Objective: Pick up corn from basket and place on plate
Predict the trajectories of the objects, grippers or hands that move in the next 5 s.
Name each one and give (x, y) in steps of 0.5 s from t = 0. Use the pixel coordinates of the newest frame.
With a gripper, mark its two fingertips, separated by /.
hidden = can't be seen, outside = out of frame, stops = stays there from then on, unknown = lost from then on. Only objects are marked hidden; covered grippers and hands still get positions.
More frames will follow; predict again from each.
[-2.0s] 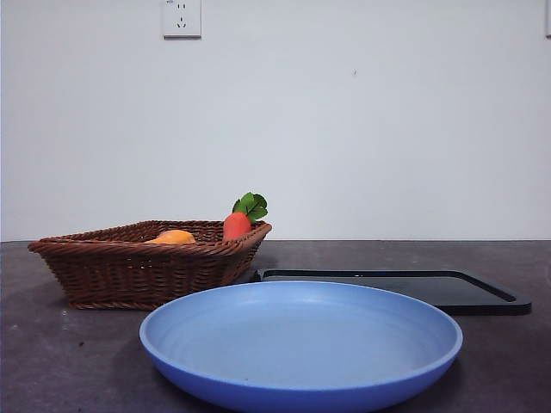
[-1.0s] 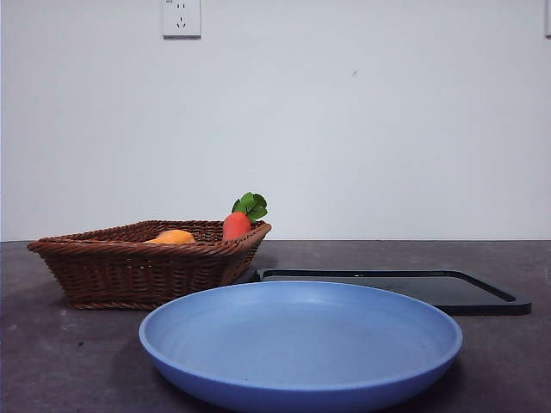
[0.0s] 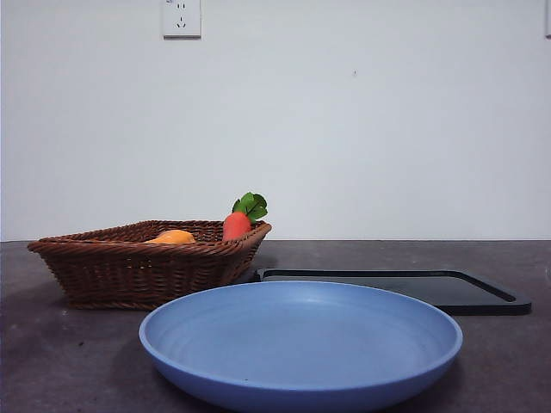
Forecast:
blue plate: (300, 346) (300, 346) (301, 346) (317, 343) (347, 256) (396, 139) (403, 132) (398, 152) (379, 243) (370, 236) (373, 246)
orange corn cob: (170, 246) (170, 246) (170, 246) (170, 246) (170, 246) (170, 246) (170, 246) (181, 212) (226, 62) (334, 193) (350, 223)
left gripper: outside outside outside outside (37, 34)/(73, 0) (117, 161)/(172, 143) (143, 250)/(192, 250) (155, 230)/(190, 227) (220, 96)/(257, 74) (317, 228)/(367, 215) (322, 230)/(390, 225)
right gripper: outside (456, 146)/(497, 179) (395, 290)/(434, 308) (414, 316)/(425, 314) (441, 222)/(451, 220) (493, 126)/(503, 127) (504, 119)/(513, 120) (498, 138)/(507, 139) (473, 223)/(481, 222) (465, 223)/(474, 221) (469, 226)/(477, 224)

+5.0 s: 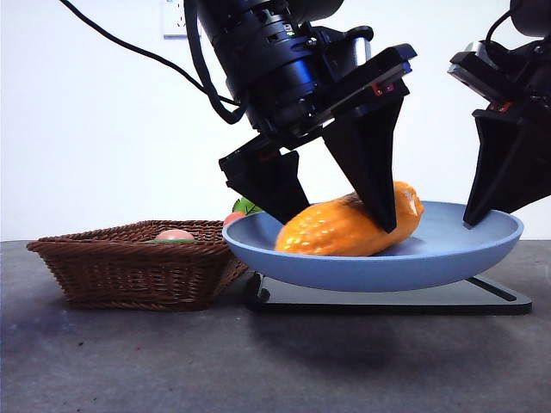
blue plate: (373, 246) (377, 246) (375, 258) (370, 274) stops
orange corn cob: (350, 223) (359, 224) (362, 243) (361, 261) stops
left gripper: (322, 235)/(391, 231) (305, 118)/(373, 91) (280, 11)/(344, 0) (275, 11)/(340, 0) (259, 20)/(325, 0) (250, 24)/(316, 0) (260, 14)/(325, 0) outside outside outside outside
right gripper: (468, 225)/(477, 224) (467, 233)/(474, 232) (448, 249)/(457, 249) (441, 253)/(459, 257) (456, 166)/(492, 182) outside outside outside outside outside outside

